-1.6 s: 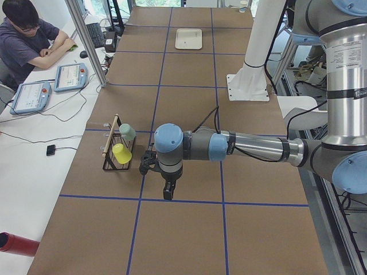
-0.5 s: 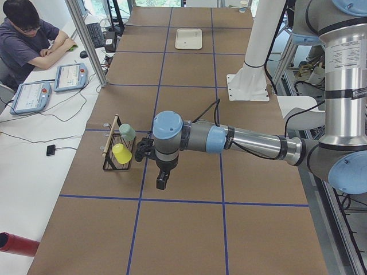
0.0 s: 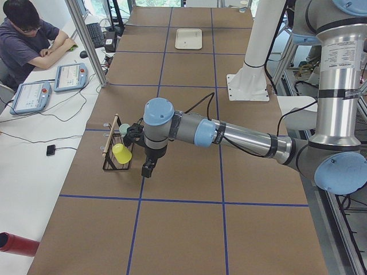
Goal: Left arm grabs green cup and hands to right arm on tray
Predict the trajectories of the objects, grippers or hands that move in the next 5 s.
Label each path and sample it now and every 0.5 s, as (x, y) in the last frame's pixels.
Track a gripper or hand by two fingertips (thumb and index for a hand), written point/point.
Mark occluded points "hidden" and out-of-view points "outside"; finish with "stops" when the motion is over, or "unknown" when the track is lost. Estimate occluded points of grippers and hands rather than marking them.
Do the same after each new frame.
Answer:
hand on the left: (44, 51)/(41, 56) (44, 51)/(41, 56) (44, 51)/(41, 56) (44, 51)/(41, 56) (44, 51)/(41, 56) (44, 51)/(41, 56) (45, 50)/(43, 55) (46, 50)/(46, 55) (46, 47)/(47, 53) (45, 42)/(44, 47) (45, 42)/(45, 47)
hand on the right: (72, 40)/(76, 44) (72, 40)/(76, 44) (72, 40)/(76, 44) (72, 40)/(76, 44) (72, 40)/(76, 44) (72, 40)/(76, 44) (70, 39)/(75, 42) (69, 38)/(74, 40) (63, 38)/(68, 39) (52, 41)/(58, 40) (52, 42)/(58, 42)
robot's left gripper: (148, 175)/(158, 157) (133, 170)/(144, 153) (125, 157)/(135, 141) (125, 139)/(134, 125) (124, 128)/(133, 115) (123, 130)/(133, 117) (123, 131)/(133, 119) (120, 133)/(130, 121) stops

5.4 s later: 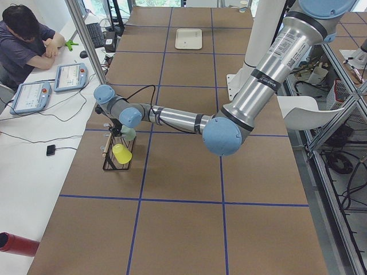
pale green cup: (127, 132) (127, 132) (127, 132) (127, 132) (127, 127) (126, 122) (124, 113) (125, 101) (129, 93) hidden hidden
robot's left gripper: (121, 134)/(131, 123) (122, 135)/(131, 124) (122, 135)/(131, 125) (123, 134)/(130, 126) (119, 131)/(126, 122) (123, 125)/(130, 115) (119, 116)/(125, 106) (125, 104)/(128, 93) (137, 90)/(138, 79) (160, 72)/(158, 60) (171, 65)/(170, 54)
robot's right gripper: (185, 6)/(184, 0) (185, 6)/(184, 0) (185, 6)/(184, 0) (185, 6)/(184, 0) (185, 6)/(184, 0) (185, 6)/(184, 0) (184, 6)/(182, 1) (179, 9)/(179, 6) (177, 11)/(177, 11) (176, 9)/(176, 11) (173, 14)/(175, 19)

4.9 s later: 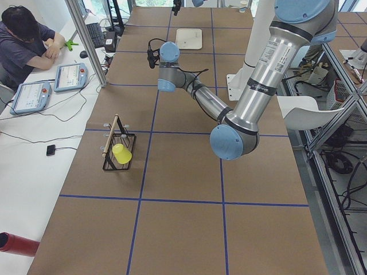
pale green cup: hidden hidden hidden hidden (190, 23) (193, 23) (197, 23) stops
hand on the left: (46, 42)/(46, 47) (46, 42)/(46, 47) (46, 42)/(46, 47) (46, 42)/(46, 47) (46, 42)/(46, 47) (46, 42)/(46, 47) (46, 42)/(46, 47) (47, 42)/(47, 47) (44, 36)/(43, 41) (40, 29)/(37, 34) (35, 22)/(32, 27)
hand on the right: (54, 45)/(60, 47) (53, 45)/(59, 46) (53, 45)/(59, 46) (53, 45)/(59, 46) (53, 45)/(59, 46) (54, 45)/(59, 46) (54, 45)/(59, 46) (54, 45)/(59, 46) (53, 44)/(57, 45) (53, 42)/(54, 43) (52, 41)/(51, 41)
robot's left gripper: (168, 66)/(167, 55) (181, 58)/(179, 47) (188, 52)/(187, 40) (191, 40)/(188, 29) (191, 32)/(188, 21) (194, 32)/(191, 21) (197, 32)/(194, 21) stops
robot's right gripper: (173, 12)/(175, 16) (175, 17)/(176, 24) (183, 18)/(183, 29) (191, 15)/(190, 28) (197, 11)/(196, 27) (198, 9)/(197, 25) (197, 7)/(196, 24) (196, 7)/(195, 24) (195, 7)/(195, 24) (196, 8)/(195, 24) (196, 15)/(196, 23)

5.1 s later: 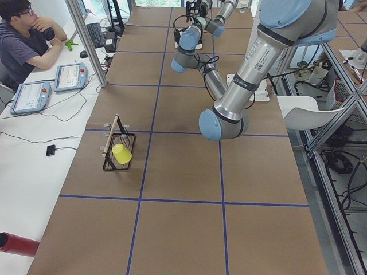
pale green cup: (199, 23) (194, 24) (190, 25) (185, 26) (174, 25) (173, 24) (177, 23) (180, 21) (181, 20) (181, 22) (181, 24)
robot's left gripper: (200, 32)/(197, 21) (200, 31)/(197, 19) (199, 34)/(195, 17) (197, 40)/(193, 23) (194, 45)/(191, 29) (181, 55)/(178, 40) (164, 71)/(163, 56) (148, 100)/(151, 85) (140, 130)/(150, 118) (139, 167)/(151, 152) (147, 198)/(157, 179)
robot's right gripper: (196, 15)/(196, 23) (195, 19)/(195, 22) (194, 20)/(194, 21) (184, 24)/(184, 25) (171, 26)/(171, 26) (166, 24)/(167, 24) (171, 26)/(171, 26) (178, 24)/(179, 24) (181, 21)/(181, 21) (181, 24)/(180, 24) (180, 28)/(180, 27)

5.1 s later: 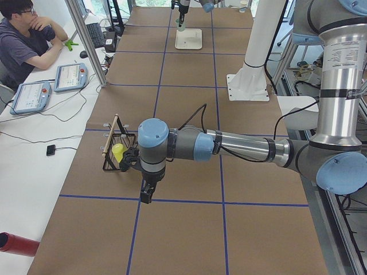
pale green cup: (181, 25) (183, 31) (185, 36) stops
hand on the left: (34, 20)/(30, 26) (34, 20)/(30, 26) (34, 20)/(30, 26) (34, 20)/(30, 26) (34, 20)/(30, 26) (34, 20)/(30, 26) (34, 20)/(30, 26) (34, 20)/(30, 26) (34, 20)/(30, 25) (35, 15)/(31, 16) (35, 10)/(31, 7)
robot's left gripper: (148, 200)/(158, 180) (151, 204)/(160, 183) (151, 204)/(160, 183) (151, 204)/(160, 183) (152, 204)/(161, 184) (153, 205)/(162, 185) (156, 208)/(163, 187) (159, 206)/(166, 185) (165, 202)/(171, 181) (165, 203)/(171, 182) (166, 206)/(172, 184)
robot's right gripper: (180, 28)/(180, 28) (181, 34)/(181, 33) (183, 36)/(183, 35) (184, 36)/(184, 32) (183, 26)/(183, 20) (185, 13)/(184, 8) (191, 3)/outside (193, 2)/outside (193, 2)/outside stops

